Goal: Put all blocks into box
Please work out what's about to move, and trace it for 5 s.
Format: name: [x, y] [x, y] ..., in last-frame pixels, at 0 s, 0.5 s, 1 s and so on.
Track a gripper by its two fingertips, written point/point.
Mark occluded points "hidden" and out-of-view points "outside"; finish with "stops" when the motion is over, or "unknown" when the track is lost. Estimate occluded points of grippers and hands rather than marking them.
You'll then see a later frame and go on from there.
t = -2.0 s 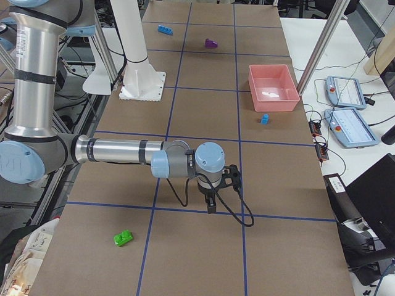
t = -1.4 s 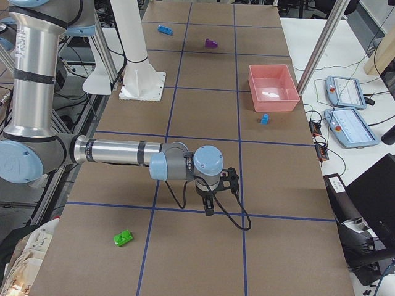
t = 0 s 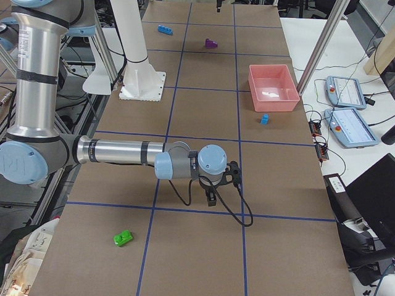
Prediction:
orange block: hidden [206, 176] [206, 176] [206, 176] [204, 172] [222, 140] [246, 100] [260, 86] [265, 83] [262, 90] [261, 91]
purple block: [211, 44] [211, 44] [211, 44] [211, 44] [211, 44] [211, 44] [211, 44] [212, 45] [223, 47] [244, 48] [254, 59]
robot's left gripper: [217, 9]/[217, 14] [215, 16]/[216, 20] [215, 17]/[216, 21] [215, 17]/[216, 21] [213, 23]/[213, 28] [209, 34]/[210, 40] [210, 40]/[210, 45] [209, 44]/[209, 46] [217, 47]/[217, 50] [240, 48]/[242, 50] [262, 54]/[265, 56]
robot's right gripper: [207, 178]/[210, 199] [208, 166]/[212, 184] [209, 165]/[214, 181] [206, 170]/[210, 184] [205, 170]/[207, 176] [220, 141]/[221, 147] [250, 100]/[250, 105] [266, 81]/[265, 85] [268, 82]/[266, 86] [269, 78]/[265, 87] [281, 92]/[277, 104]

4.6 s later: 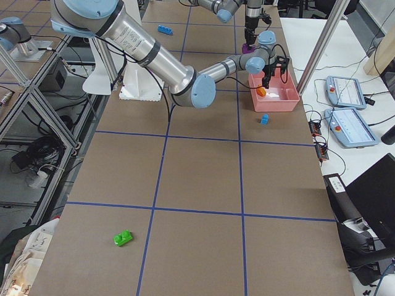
purple block: [249, 49] [255, 63] [262, 77] [264, 81] stops
small blue block: [265, 119] [265, 119] [265, 119] [265, 119] [265, 119] [265, 119] [265, 119] [270, 105] [276, 90] [279, 85] [279, 87]
robot's left gripper: [246, 49]/[248, 51] [266, 57]/[268, 59] [269, 59]/[273, 62] [267, 43]/[274, 46] [263, 31]/[270, 33] [261, 30]/[267, 32] [261, 29]/[267, 32] [252, 24]/[257, 26] [223, 23]/[223, 27] [200, 21]/[198, 26] [186, 22]/[181, 27]
robot's right gripper: [272, 78]/[267, 89] [282, 99]/[279, 112] [279, 120]/[275, 133] [273, 116]/[270, 128] [270, 113]/[267, 124] [268, 114]/[265, 125] [266, 119]/[264, 123] [276, 113]/[274, 117] [282, 92]/[280, 97] [280, 76]/[278, 81] [274, 75]/[272, 79]

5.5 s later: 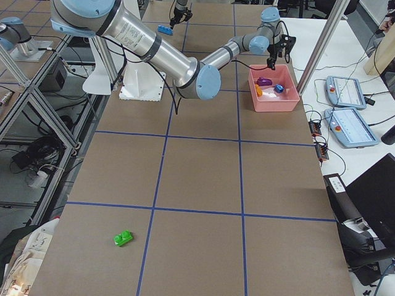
long blue block: [165, 30] [165, 30] [164, 31] [173, 35] [188, 40] [217, 45] [239, 50] [262, 56] [276, 65] [281, 78] [283, 82]
green block: [123, 238] [123, 238] [123, 238] [123, 238] [123, 238] [123, 238] [123, 238] [123, 238] [123, 238] [123, 238] [139, 223]
robot's left gripper: [177, 24]/[171, 30] [172, 27]/[166, 32] [166, 31]/[162, 34] [169, 32]/[167, 34] [191, 40]/[189, 42] [220, 42]/[220, 44] [251, 47]/[252, 49] [272, 55]/[274, 57] [276, 59]/[277, 62] [276, 60]/[278, 64] [278, 49]/[282, 54]
robot's right gripper: [280, 59]/[274, 70] [286, 59]/[279, 72] [261, 94]/[255, 110] [220, 131]/[214, 148] [184, 164]/[181, 182] [157, 192]/[161, 211] [134, 210]/[140, 230] [118, 228]/[124, 248] [112, 230]/[117, 251] [114, 231]/[118, 248] [118, 232]/[120, 240]

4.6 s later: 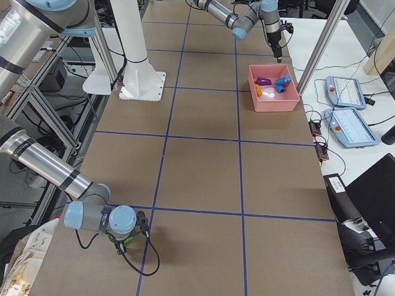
green block: [123, 238] [145, 218] [173, 192] [217, 149] [261, 106] [274, 92] [272, 93] stops
robot's left gripper: [276, 58]/[279, 63] [277, 45]/[282, 50] [263, 33]/[265, 38] [251, 18]/[249, 24] outside/[243, 6] outside/[240, 2] outside/[238, 1] outside outside outside outside
robot's right gripper: [115, 232]/[118, 247] [122, 227]/[124, 235] [175, 188]/[176, 195] [239, 137]/[239, 144] [267, 99]/[267, 104] [269, 81]/[269, 87] [267, 80]/[266, 93] [246, 118]/[246, 134] [218, 160]/[219, 180] [206, 176]/[207, 197] [202, 178]/[204, 199]

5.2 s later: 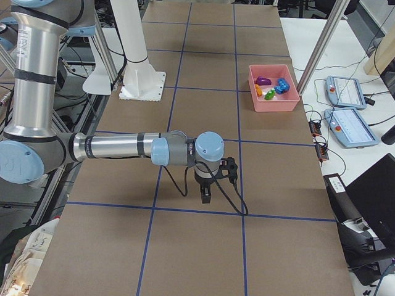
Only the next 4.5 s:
robot's right gripper: [202, 178]/[205, 199] [205, 178]/[208, 198] [209, 178]/[212, 198] [212, 175]/[216, 195] stops

